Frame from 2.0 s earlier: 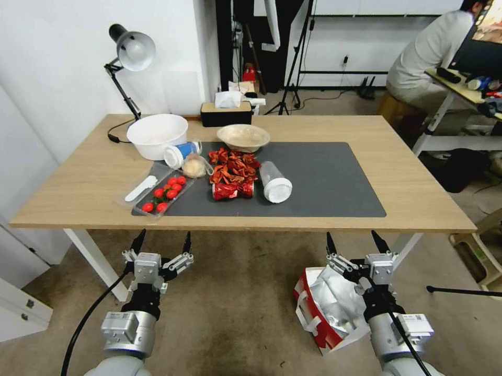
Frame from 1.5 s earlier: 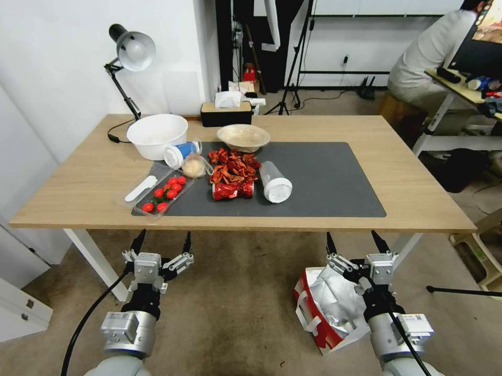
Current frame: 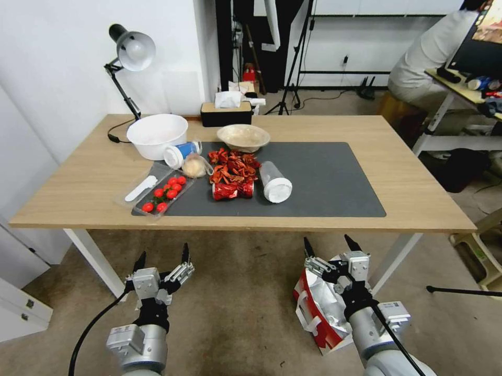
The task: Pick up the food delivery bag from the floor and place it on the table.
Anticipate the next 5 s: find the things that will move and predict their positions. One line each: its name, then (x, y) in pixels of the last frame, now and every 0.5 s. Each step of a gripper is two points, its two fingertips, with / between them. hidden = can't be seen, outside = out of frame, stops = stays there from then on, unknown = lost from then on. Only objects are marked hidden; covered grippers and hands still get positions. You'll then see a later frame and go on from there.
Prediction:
red and white delivery bag: (332, 309) (332, 308) (334, 305) (337, 303) (340, 301) (341, 299) (343, 297) (345, 295) (347, 292) (349, 290) (351, 288)
robot's right gripper: (347, 236)/(307, 238) (359, 237)/(318, 236) (362, 240)/(320, 238) (359, 242)/(317, 241) (357, 246)/(316, 245) (357, 247)/(316, 246) (355, 251)/(315, 250) (354, 253)/(314, 252) stops

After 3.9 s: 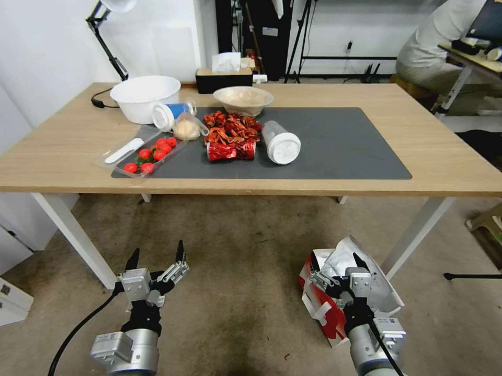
red and white delivery bag: (347, 292) (349, 290) (351, 288) (353, 286) (355, 284) (357, 281) (360, 279) (361, 276) (363, 273) (365, 271) (367, 267)

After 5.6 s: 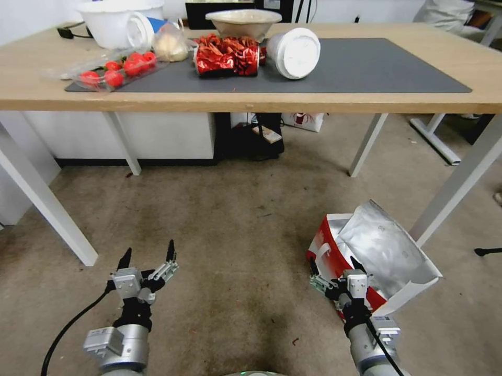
robot's left gripper: (131, 247)/(171, 239) (134, 243)/(175, 238) (134, 239)/(176, 235) (136, 240)/(178, 236) (143, 241)/(185, 239) (143, 240)/(185, 238) (145, 242)/(186, 239) (143, 244)/(184, 241) (142, 245)/(183, 241) stops
robot's right gripper: (351, 256)/(312, 257) (353, 236)/(314, 240) (381, 228)/(345, 237) (405, 223)/(373, 233) (430, 227)/(402, 242) (419, 239)/(393, 254) (417, 246)/(392, 261) (411, 246)/(387, 260) (402, 251)/(388, 260) (398, 256)/(396, 256) (387, 245)/(387, 245)

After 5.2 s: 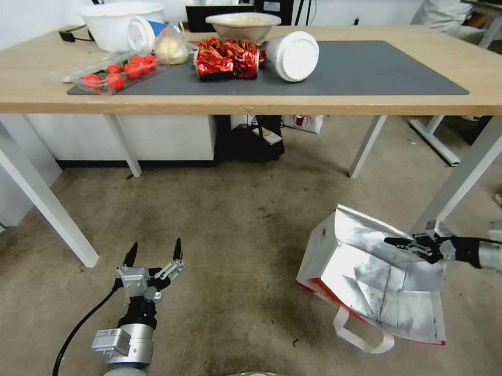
red and white delivery bag: (372, 276) (398, 305) (396, 310) (396, 315) (394, 319) (392, 320) (390, 319) stops
robot's right gripper: (387, 241)/(387, 241) (401, 258)/(401, 258) (396, 264)/(396, 264) (394, 267)/(394, 267) (392, 271)/(392, 271) (388, 274)/(388, 274) stops

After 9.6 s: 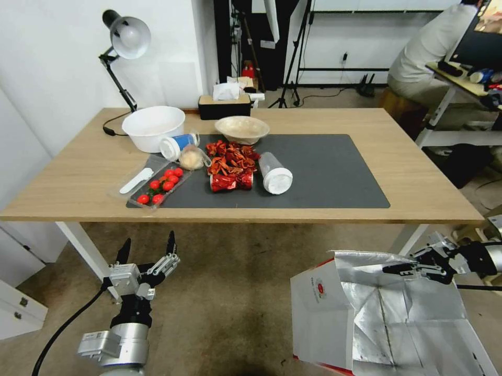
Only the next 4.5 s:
red and white delivery bag: (388, 318) (388, 318) (388, 318) (391, 312) (382, 287) (369, 248) (363, 200) (368, 138) (372, 136) (382, 127)
robot's left gripper: (132, 239)/(173, 232) (129, 239)/(171, 231) (127, 240)/(169, 231) (125, 239)/(167, 229) (121, 237)/(164, 227) (120, 237)/(163, 227) (120, 239)/(163, 229) (123, 241)/(165, 231) stops
robot's right gripper: (385, 270)/(385, 271) (385, 271)/(385, 271) (386, 271)/(386, 271) (393, 261)/(393, 261) (403, 232)/(404, 232) (422, 178)/(422, 178) (413, 142)/(413, 142) (420, 117)/(420, 117) (424, 131)/(424, 131) (433, 136)/(433, 136)

